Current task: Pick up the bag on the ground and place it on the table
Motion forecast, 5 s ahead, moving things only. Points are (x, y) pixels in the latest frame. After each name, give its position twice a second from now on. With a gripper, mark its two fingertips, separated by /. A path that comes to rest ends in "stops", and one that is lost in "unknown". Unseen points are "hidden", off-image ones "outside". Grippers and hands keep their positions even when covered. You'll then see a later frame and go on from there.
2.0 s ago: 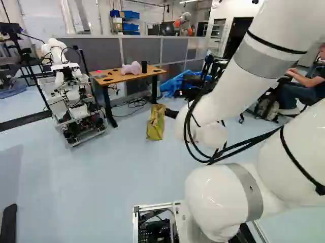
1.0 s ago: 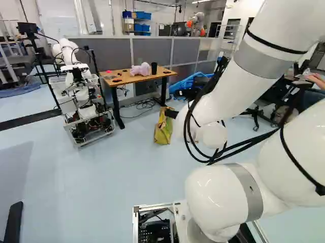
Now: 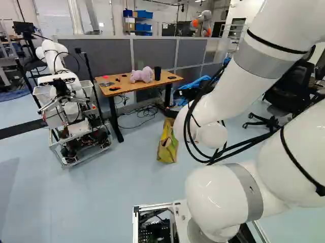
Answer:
yellow burlap tote bag: (168, 141) (169, 150) (169, 157) (168, 164) (169, 172) (170, 175) stops
robot's right gripper: (168, 109)/(190, 108) (168, 109)/(190, 108) (168, 109)/(190, 108) (168, 109)/(190, 108) (168, 109)/(190, 108) (168, 108)/(190, 107) (167, 108)/(188, 108) (167, 114)/(188, 114) (167, 120)/(187, 121) (167, 125)/(186, 128) (168, 129)/(187, 132)

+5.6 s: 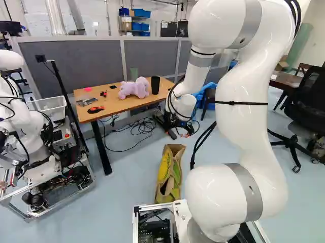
robot's right gripper: (168, 134)/(186, 137) (167, 138)/(186, 140) (167, 141)/(185, 144) (167, 145)/(184, 147) (166, 148)/(184, 151) (166, 151)/(183, 154) (166, 154)/(182, 157) (165, 157)/(182, 160) (165, 160)/(181, 162) (165, 163)/(181, 165) (164, 166)/(180, 168)

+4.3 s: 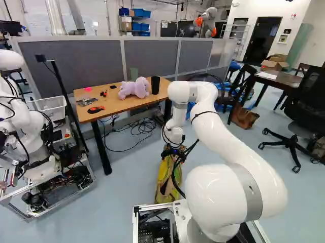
yellow burlap tote bag: (170, 175) (170, 175) (170, 175) (170, 175) (170, 175) (170, 175) (170, 174) (171, 173) (171, 171) (172, 168) (172, 165)
robot's right gripper: (165, 162)/(181, 164) (165, 165)/(180, 167) (164, 167)/(180, 169) (164, 170)/(179, 172) (165, 172)/(178, 174) (171, 174)/(172, 174) (171, 171)/(172, 171) (172, 169)/(172, 169) (172, 166)/(173, 166) (172, 164)/(173, 164) (173, 161)/(173, 161)

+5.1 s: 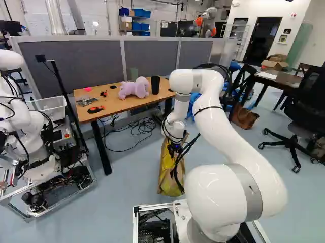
yellow burlap tote bag: (172, 165) (172, 162) (172, 158) (173, 153) (173, 148) (172, 143) (173, 139) (174, 134) (175, 129) (176, 126) (177, 122)
robot's right gripper: (173, 160)/(174, 160) (173, 157)/(174, 157) (174, 154)/(174, 154) (174, 148)/(175, 149) (174, 143)/(175, 143) (174, 138)/(175, 138) (174, 134)/(174, 134) (175, 130)/(176, 130) (176, 126)/(177, 126) (176, 123)/(177, 123) (177, 119)/(178, 119)

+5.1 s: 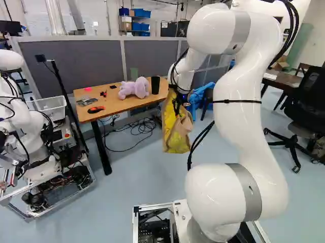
yellow burlap tote bag: (177, 121) (178, 118) (178, 116) (179, 111) (179, 107) (180, 103) (180, 101) (180, 100) (181, 96) (183, 91) (185, 86)
robot's right gripper: (177, 119)/(178, 119) (177, 115)/(178, 115) (178, 113)/(179, 113) (179, 108)/(179, 108) (179, 104)/(180, 104) (180, 99)/(180, 99) (180, 98)/(181, 98) (180, 98)/(181, 98) (181, 93)/(181, 93) (182, 89)/(182, 89) (182, 84)/(183, 84)

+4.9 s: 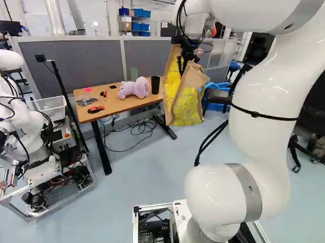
yellow burlap tote bag: (184, 87) (186, 82) (188, 77) stops
robot's right gripper: (182, 85)/(183, 85) (183, 79)/(184, 79) (184, 74)/(185, 74) stops

